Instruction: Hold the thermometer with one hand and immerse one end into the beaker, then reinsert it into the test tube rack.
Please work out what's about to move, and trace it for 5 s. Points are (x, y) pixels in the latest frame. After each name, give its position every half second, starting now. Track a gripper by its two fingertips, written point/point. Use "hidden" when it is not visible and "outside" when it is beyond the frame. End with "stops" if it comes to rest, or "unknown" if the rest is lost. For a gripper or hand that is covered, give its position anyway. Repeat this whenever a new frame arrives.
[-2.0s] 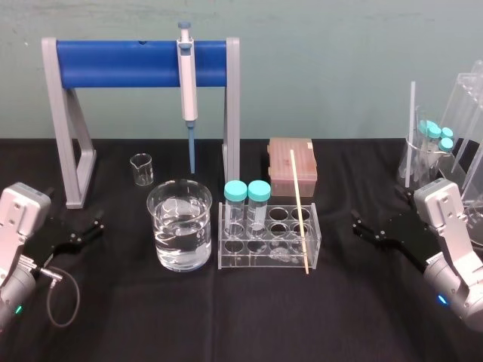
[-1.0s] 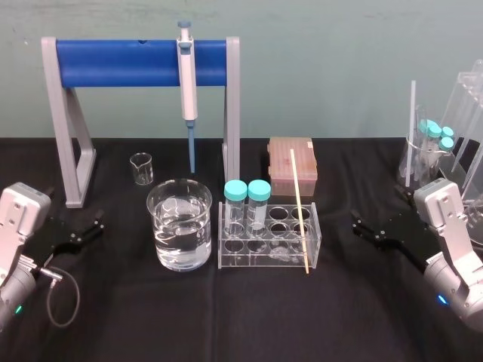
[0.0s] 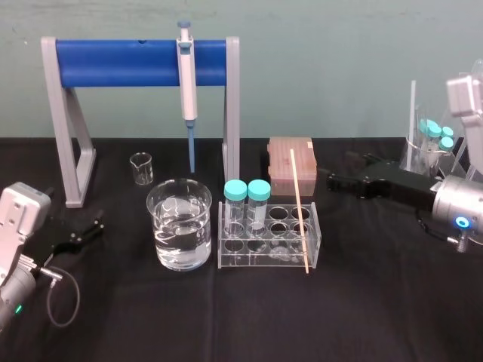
robot's right gripper: (315, 171)/(343, 157) (296, 180)/(319, 168) (283, 177)/(306, 166) (277, 182)/(299, 171) (276, 181)/(298, 170) (279, 179)/(294, 171) (286, 177)/(291, 174) (289, 176)/(291, 175) (291, 177)/(292, 176) (296, 176)/(298, 175) (300, 179)/(302, 178)

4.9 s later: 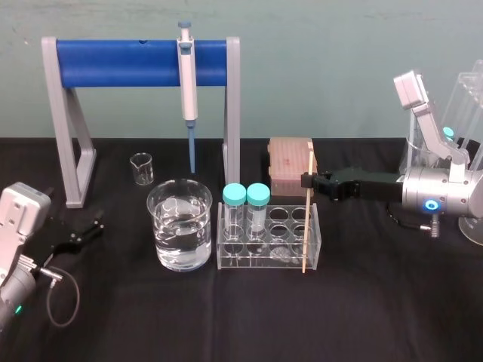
thin wooden stick (thermometer): (307, 212) (307, 210) (308, 207) (307, 204) (306, 202) (308, 191) (315, 167) (305, 128) (255, 106) (200, 119) (182, 144)
robot's right gripper: (300, 179)/(302, 178) (305, 168)/(307, 168) (301, 175)/(303, 174) (302, 163)/(304, 162) (300, 164)/(302, 163) (302, 158)/(304, 157) (310, 136)/(312, 135) (311, 97)/(314, 96) (249, 67)/(252, 66) (187, 81)/(190, 80) (170, 113)/(173, 111)

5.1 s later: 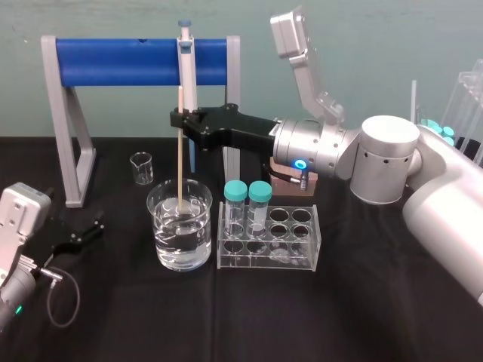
thin wooden stick (thermometer): (180, 149) (180, 157) (180, 164) stops
robot's right gripper: (170, 116)/(172, 114) (167, 127)/(169, 125) (167, 137)/(169, 135) stops

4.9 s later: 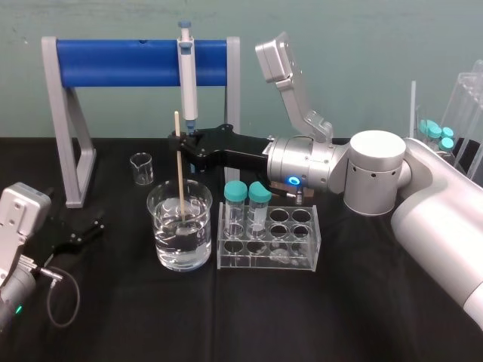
thin wooden stick (thermometer): (180, 167) (180, 167) (180, 167) (180, 167) (180, 167) (186, 140) (226, 107) (284, 121) (314, 148) (313, 161) (309, 173)
robot's right gripper: (168, 139)/(170, 137) (168, 139)/(170, 137) (168, 139)/(170, 137) (168, 139)/(170, 137) (168, 139)/(170, 137) (173, 112)/(175, 110) (214, 54)/(216, 52) (281, 82)/(284, 81) (312, 116)/(315, 115) (308, 126)/(310, 125) (303, 139)/(305, 138)

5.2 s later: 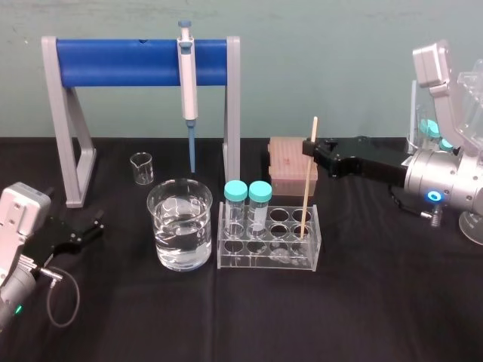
thin wooden stick (thermometer): (309, 178) (305, 188) (299, 194) (297, 197) (297, 200) (297, 202) (298, 201) (299, 209) (295, 216) stops
robot's right gripper: (302, 144)/(304, 142) (298, 156)/(300, 155) (291, 162)/(293, 161) (288, 165)/(290, 164) (288, 169)/(290, 167) (288, 171)/(290, 170) (286, 171)/(290, 169) (277, 174)/(293, 164) (272, 178)/(299, 161) (273, 152)/(302, 137) (321, 108)/(362, 102)

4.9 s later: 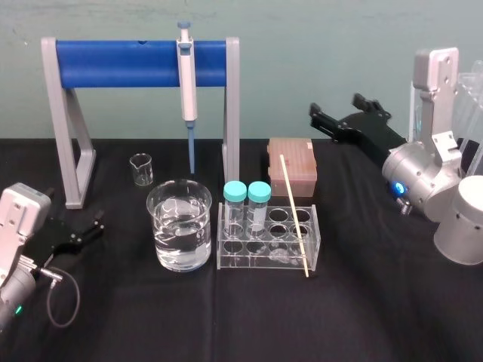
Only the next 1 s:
robot's right gripper: (308, 104)/(348, 96) (335, 138)/(377, 133) (333, 139)/(375, 134)

